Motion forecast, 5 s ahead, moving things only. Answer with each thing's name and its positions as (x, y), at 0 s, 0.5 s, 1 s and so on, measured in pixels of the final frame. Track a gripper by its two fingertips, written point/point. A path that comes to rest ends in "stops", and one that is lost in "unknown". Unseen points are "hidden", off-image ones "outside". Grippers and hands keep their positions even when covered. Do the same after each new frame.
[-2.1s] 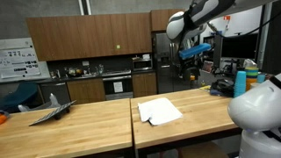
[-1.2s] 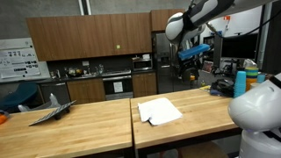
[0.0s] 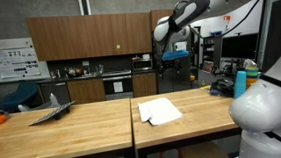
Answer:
gripper: (176, 77)/(163, 80) (171, 76)/(159, 78) (171, 77)/(158, 79) (165, 81)/(153, 82) (160, 83)/(148, 82) (159, 83)/(147, 81) (159, 84)/(147, 82) (156, 92)/(144, 91) (156, 95)/(144, 97) (153, 91)/(142, 94) (146, 94)/(135, 97)

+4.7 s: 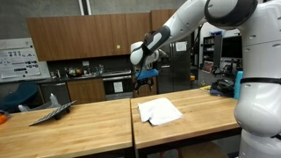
gripper: (150, 92)/(139, 95) (145, 95)/(135, 99) (147, 98)/(137, 102) stops

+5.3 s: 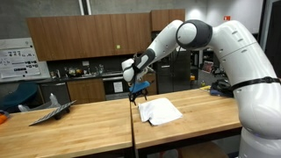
gripper: (146, 100)/(136, 105) (137, 103)/(127, 106) (139, 101)/(128, 103) (138, 101)/(128, 103) (139, 101)/(129, 105) (141, 104)/(131, 108) (146, 107)/(136, 111) (148, 104)/(139, 109) (146, 101)/(137, 106) (142, 104)/(133, 107) (141, 105)/(135, 107)

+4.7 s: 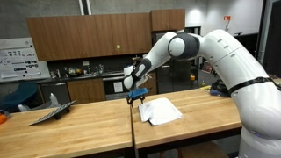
white towel with black edge: (159, 111) (159, 111) (159, 111) (159, 111) (159, 111) (159, 109) (160, 110) (164, 109) (178, 107) (184, 107) (189, 108)
gripper: (142, 104)/(133, 107) (140, 106)/(136, 107) (137, 106)/(137, 106) (137, 104)/(137, 104) (144, 95)/(144, 95) (155, 88)/(155, 88) (170, 89)/(170, 89) (181, 90)/(181, 90) (199, 86)/(199, 86) (221, 85)/(220, 86) (218, 85)/(217, 87)

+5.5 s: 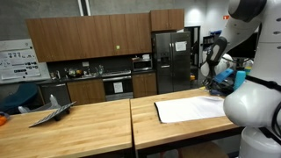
gripper: (215, 89)/(211, 92) (206, 99)/(197, 101) (214, 96)/(204, 97) (211, 93)/(205, 97) (209, 92)/(203, 96) (219, 91)/(214, 96) (226, 90)/(221, 96) (216, 91)/(212, 96) (217, 95)/(215, 100) (223, 96)/(220, 101) (221, 99)/(220, 100)

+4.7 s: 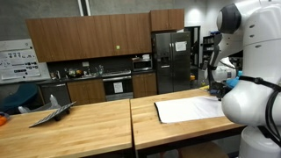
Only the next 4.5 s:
gripper: (222, 98)/(220, 101) (220, 101)/(220, 101) (219, 104)/(219, 104) (221, 100)/(221, 100) (221, 91)/(221, 91) (220, 91)/(219, 93) (217, 97)/(213, 102) (218, 100)/(210, 103) (216, 96)/(208, 99) (209, 99)/(201, 102)

